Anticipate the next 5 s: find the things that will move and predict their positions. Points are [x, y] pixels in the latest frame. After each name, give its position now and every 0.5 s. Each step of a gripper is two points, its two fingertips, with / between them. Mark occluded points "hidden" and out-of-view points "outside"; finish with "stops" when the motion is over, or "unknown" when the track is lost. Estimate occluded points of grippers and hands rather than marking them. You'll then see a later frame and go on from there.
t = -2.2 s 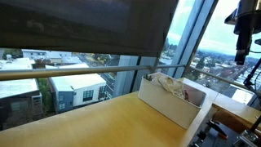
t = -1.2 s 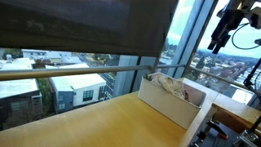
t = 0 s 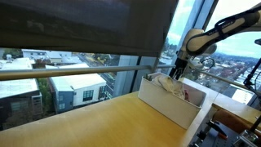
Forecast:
cream towel: [169, 86] [170, 86] [170, 87] [172, 83] [173, 79] [176, 69] [173, 50] [154, 59] [141, 84] [138, 108] [135, 129]
pink cloth: [178, 91] [178, 92] [179, 93] [178, 83] [178, 74] [179, 55] [175, 27] [158, 23] [145, 47] [143, 84] [141, 117]
red plush radish with green leaves: [156, 83] [156, 83] [156, 83] hidden hidden hidden [162, 87] stops
gripper: [176, 80]/[171, 82] [174, 89]/[168, 92] [173, 92]/[170, 94] [172, 90]/[172, 90] [176, 74]/[176, 74] [183, 44]/[183, 43] [187, 7]/[186, 6] outside [157, 15]/[157, 15] [158, 39]/[157, 38] [162, 50]/[157, 49]

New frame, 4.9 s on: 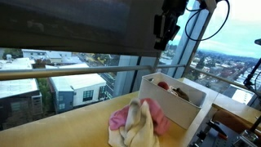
red plush radish with green leaves: [162, 87] [162, 87] [162, 87] [162, 87] [162, 87] [162, 87] [162, 87] [162, 87] [162, 86] [161, 84] [158, 81]
gripper: [161, 50]/[157, 49] [169, 50]/[159, 48] [176, 57]/[167, 56] [174, 70]/[165, 70] [171, 77]/[162, 78] [172, 80]/[163, 80] [171, 83]/[162, 83] [169, 84]/[161, 84] [166, 87]/[163, 87] [167, 72]/[166, 72] [168, 49]/[167, 49]

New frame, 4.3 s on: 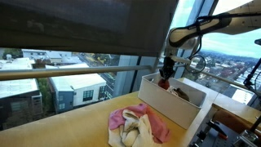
red plush radish with green leaves: [162, 85] [159, 82] [156, 80] [155, 87] [159, 110] [152, 106] [148, 105] stops
gripper: [166, 83]/[165, 83] [168, 56]/[167, 56] [166, 58]/[165, 57] [162, 79]/[161, 79] [170, 73]/[164, 73] [186, 71]/[177, 71] [181, 83]/[172, 83] [180, 92]/[172, 93] [179, 96]/[171, 98] [176, 97]/[172, 98] [176, 92]/[174, 92]

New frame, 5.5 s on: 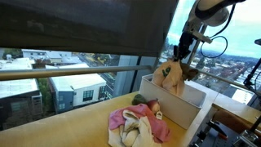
peach cloth with green print: [168, 78] [164, 52] [153, 55] [127, 115] [126, 118] stops
brown plush animal: [187, 73] [193, 41] [190, 40] [152, 116] [148, 113] stops
gripper: [178, 64]/[175, 64] [178, 31]/[175, 29] [168, 29]/[166, 26] [165, 45]/[159, 41] [176, 53]/[167, 50] [180, 71]/[172, 71] [176, 80]/[167, 81] [170, 87]/[162, 87] [169, 96]/[161, 98] [167, 96]/[162, 97] [167, 89]/[166, 89]

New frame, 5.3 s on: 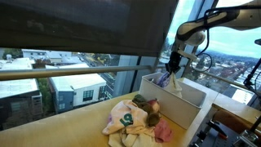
cream knitted cloth: [174, 87] [178, 58] [182, 26] [187, 12] [182, 15] [170, 32] [163, 62] [150, 116] [149, 120] stops
lilac checkered garment: [166, 87] [164, 68] [161, 44] [150, 52] [141, 60] [140, 67] [135, 87] [120, 121] [119, 124] stops
gripper: [170, 79]/[169, 79] [175, 49]/[174, 49] [178, 13]/[177, 12] outside outside [162, 7]/[161, 6] [164, 26]/[161, 22] [174, 37]/[165, 30] [179, 59]/[170, 56] [175, 75]/[166, 74] [170, 85]/[162, 85]

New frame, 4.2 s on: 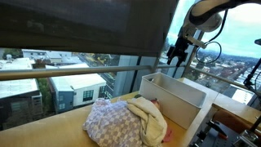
black garment: hidden hidden hidden hidden hidden [160, 85] [155, 68] [143, 60] [137, 84] [113, 120] [102, 131]
gripper: [177, 67]/[169, 65] [173, 80]/[165, 79] [168, 89]/[160, 89] [164, 96]/[157, 97] [161, 101]/[156, 103] [160, 89]/[159, 89] [160, 59]/[158, 58] [152, 41]/[151, 40] [148, 52]/[146, 51] [156, 73]/[148, 76] [165, 55]/[156, 51]

